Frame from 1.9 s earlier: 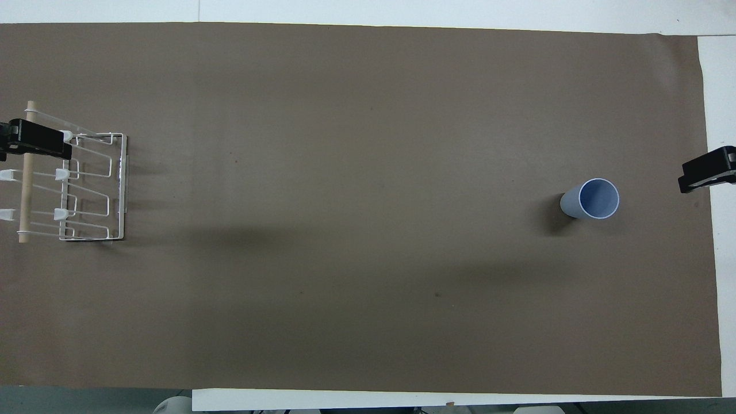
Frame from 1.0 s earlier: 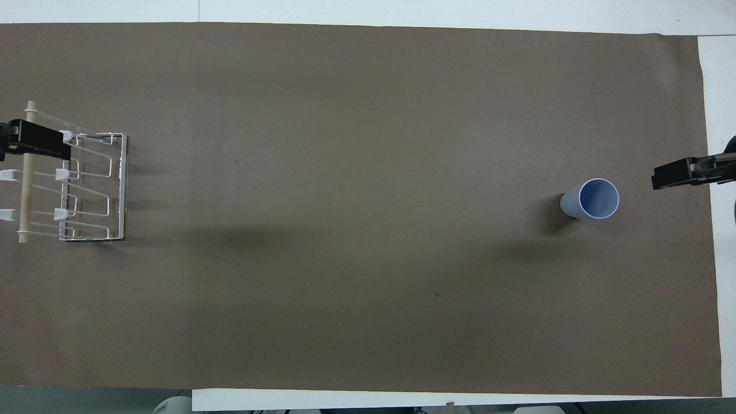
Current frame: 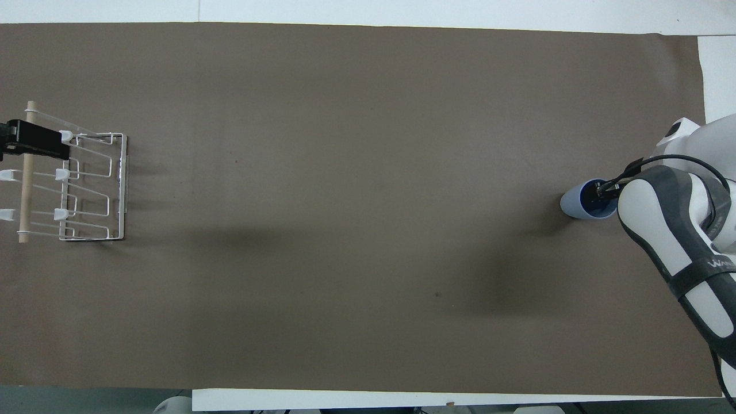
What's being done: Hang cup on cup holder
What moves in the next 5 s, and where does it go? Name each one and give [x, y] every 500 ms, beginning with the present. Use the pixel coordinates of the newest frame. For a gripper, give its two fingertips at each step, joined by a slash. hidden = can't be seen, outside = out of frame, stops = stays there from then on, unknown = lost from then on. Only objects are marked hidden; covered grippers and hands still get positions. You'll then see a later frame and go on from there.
light blue plastic cup: [590, 199] [587, 190] [560, 177] [448, 166] [358, 174] [327, 186] stops
robot's left gripper: [62, 153]/[0, 154] [62, 153]/[0, 154] [62, 153]/[0, 154] [63, 163]/[2, 165] [149, 160]/[98, 195] [261, 145]/[246, 205] [283, 153]/[276, 211] [307, 146]/[305, 203] [315, 151]/[314, 205] [324, 162]/[323, 207] [325, 164]/[323, 208]
robot's right gripper: [612, 193]/[585, 197] [599, 196]/[598, 197] [585, 178]/[584, 178] [452, 175]/[451, 174] [369, 192]/[368, 191] [334, 206]/[334, 205] stops

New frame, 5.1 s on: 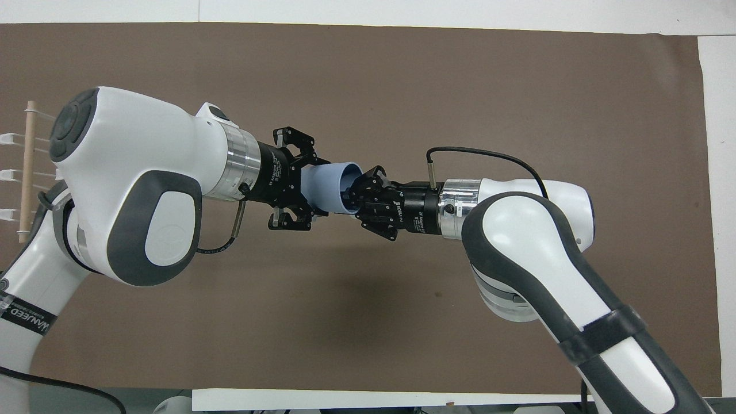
light blue plastic cup: [325, 187] [314, 190] [257, 188] hidden hidden hidden hidden hidden hidden hidden [89, 146]
robot's left gripper: [325, 165]/[324, 209] [324, 167]/[324, 211] [250, 166]/[248, 208] [87, 134]/[81, 179] outside [23, 101]/[7, 142] [29, 107]/[16, 147] [42, 106]/[29, 144] [52, 106]/[38, 147] [43, 99]/[27, 145] [11, 79]/outside
robot's right gripper: [336, 206]/[333, 199] [362, 208]/[343, 174] [522, 187]/[487, 166] [688, 187]/[629, 176] outside/[695, 187] outside/[687, 188] stops

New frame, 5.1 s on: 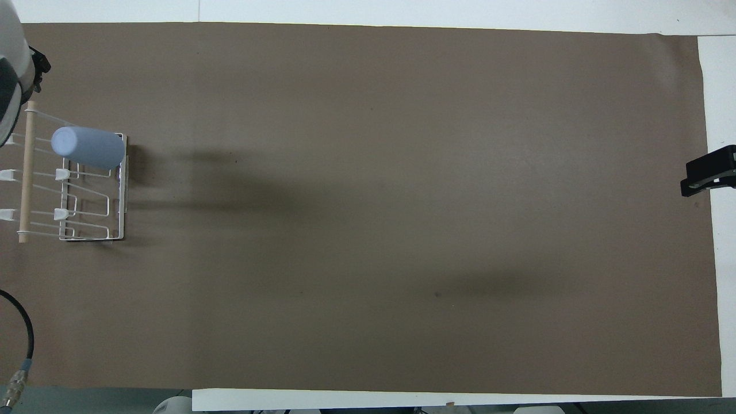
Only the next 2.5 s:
robot's left gripper: [22, 85]/outside [54, 121]/[2, 158] [64, 145]/outside [54, 147]/outside [72, 183]/[9, 188] [54, 185]/outside

